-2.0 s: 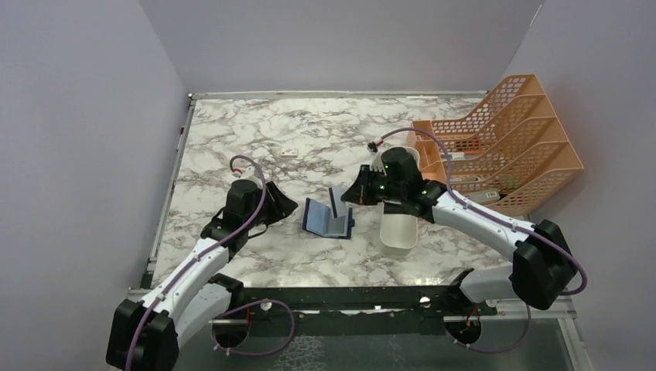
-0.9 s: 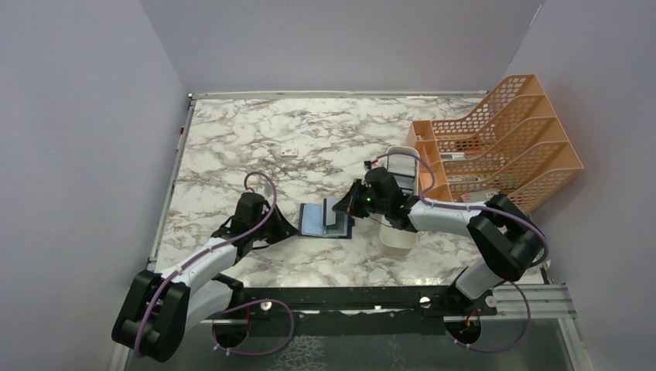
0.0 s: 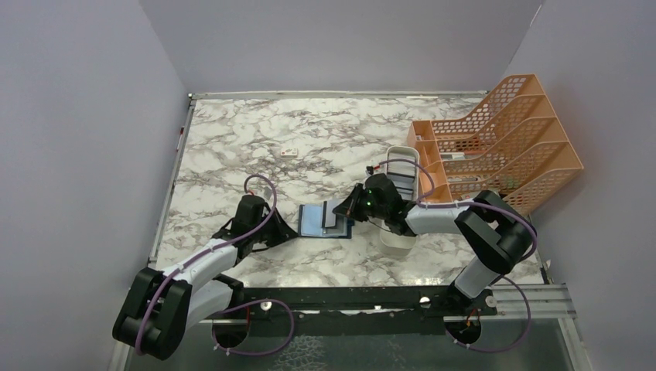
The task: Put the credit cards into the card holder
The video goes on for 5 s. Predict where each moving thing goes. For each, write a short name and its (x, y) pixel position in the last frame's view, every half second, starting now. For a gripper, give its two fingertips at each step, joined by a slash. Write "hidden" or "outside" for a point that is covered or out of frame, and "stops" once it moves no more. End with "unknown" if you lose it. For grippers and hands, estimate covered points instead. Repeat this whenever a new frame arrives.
robot's right gripper: (334, 210)/(334, 210) (336, 213)/(336, 213) (336, 214)/(336, 214) (334, 214)/(334, 214) (334, 219)/(334, 219) (329, 216)/(329, 216) (329, 217)/(329, 217) (332, 215)/(332, 215) (329, 218)/(329, 218) (324, 210)/(332, 212) (321, 215)/(329, 216)

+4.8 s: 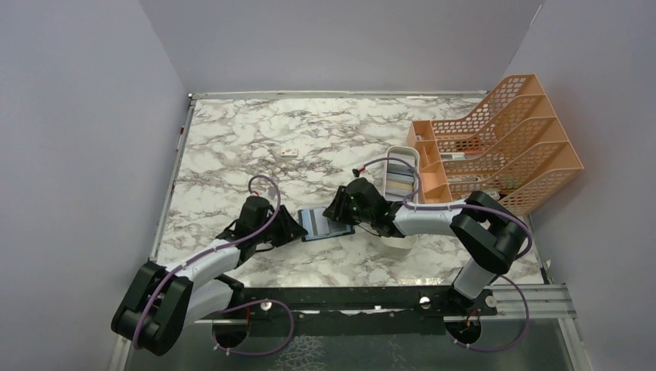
credit card with black stripe: (323, 222) (321, 223) (318, 223) (316, 225) (316, 225) (316, 225) (314, 226) stops
robot's right gripper: (324, 213)/(334, 215) (316, 218)/(323, 219) (311, 217)/(318, 219) (314, 215)/(322, 213) (330, 207)/(337, 197) (355, 223)/(355, 210) (353, 228)/(352, 217) (346, 224)/(344, 213) (343, 222)/(341, 212) (340, 224)/(340, 224) (331, 219)/(331, 219)

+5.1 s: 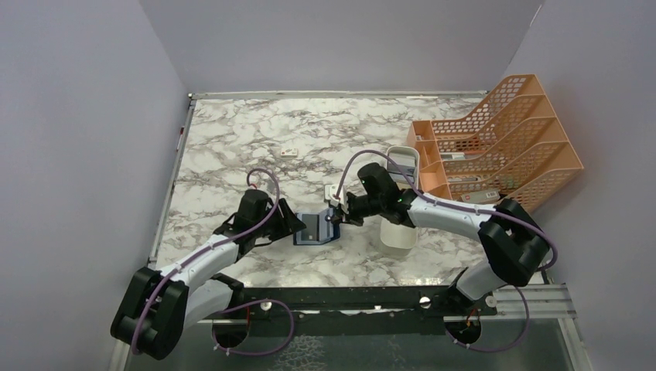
robot's left gripper: (295, 229)/(305, 225) (288, 225)/(303, 219) (300, 224)/(312, 219) (311, 215)/(320, 210) (318, 216)/(321, 214) (321, 215)/(324, 214) (323, 215)/(325, 214) (322, 216)/(323, 215) (320, 217)/(322, 216) (317, 213)/(320, 212) (323, 216)/(326, 215)

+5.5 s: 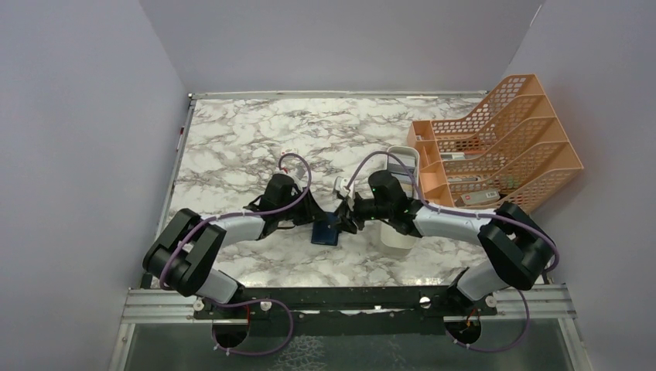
robot's left gripper: (323, 216)/(327, 215) (318, 215)/(324, 214) (313, 217)/(320, 216) (320, 219)/(323, 219) (321, 219)/(323, 219) (320, 219)/(322, 219) (319, 219)/(324, 218) (312, 224)/(321, 223) (319, 222)/(323, 221) stops
robot's right gripper: (331, 227)/(332, 216) (333, 219)/(336, 218) (346, 223)/(347, 223) (344, 223)/(345, 223) (341, 226)/(342, 226) (336, 230)/(336, 230) stops

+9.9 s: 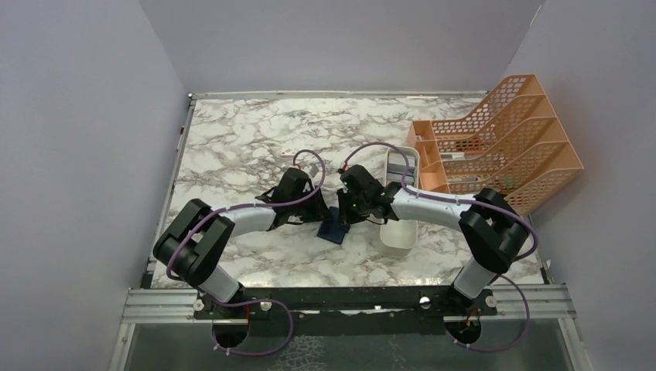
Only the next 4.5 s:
robot's left gripper: (329, 217)/(332, 216) (329, 217)/(332, 216) (330, 217)/(332, 216) (329, 217)/(332, 216) (330, 217)/(332, 216) (330, 217)/(333, 216) (330, 217)/(333, 216) (316, 224)/(325, 223) (326, 215)/(327, 215) (333, 212)/(334, 212)

